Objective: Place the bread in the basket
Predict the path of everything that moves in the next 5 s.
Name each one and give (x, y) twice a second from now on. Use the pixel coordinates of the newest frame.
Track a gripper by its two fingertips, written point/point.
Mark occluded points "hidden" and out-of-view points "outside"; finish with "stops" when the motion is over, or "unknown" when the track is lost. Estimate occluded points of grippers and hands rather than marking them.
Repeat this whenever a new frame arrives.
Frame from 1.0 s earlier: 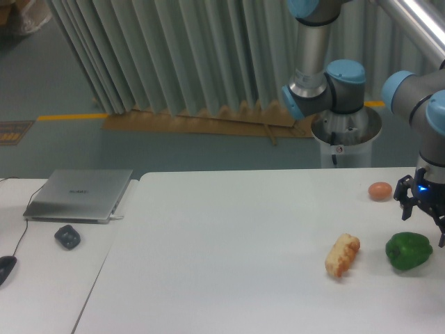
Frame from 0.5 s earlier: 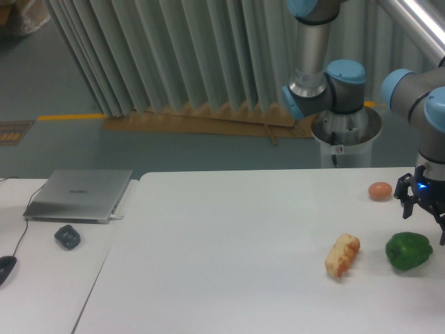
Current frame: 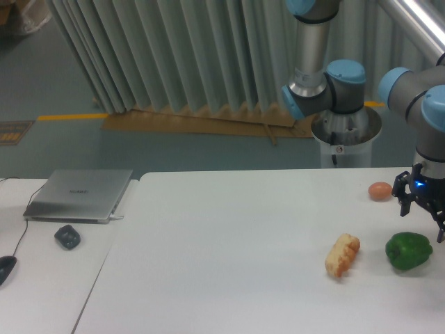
gripper: (442, 240)/(406, 215) (444, 237)/(408, 213) (444, 232)/(409, 208) (440, 231)/(405, 207) (439, 228)/(404, 204) (433, 231)/(394, 211) (395, 247)/(352, 237) (366, 251)/(327, 240) (367, 257)/(329, 243) (369, 257)/(332, 244) (363, 261)/(328, 247)

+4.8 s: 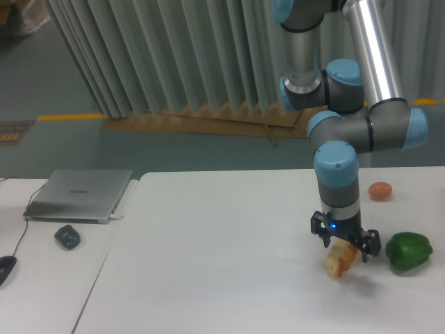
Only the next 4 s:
bread roll: (343, 255) (343, 255) (347, 254) (385, 242) (444, 225) hidden hidden hidden hidden
gripper: (364, 260)/(328, 246) (357, 259)/(332, 249) (350, 252)/(341, 248) (378, 240)/(369, 237) outside outside outside outside outside

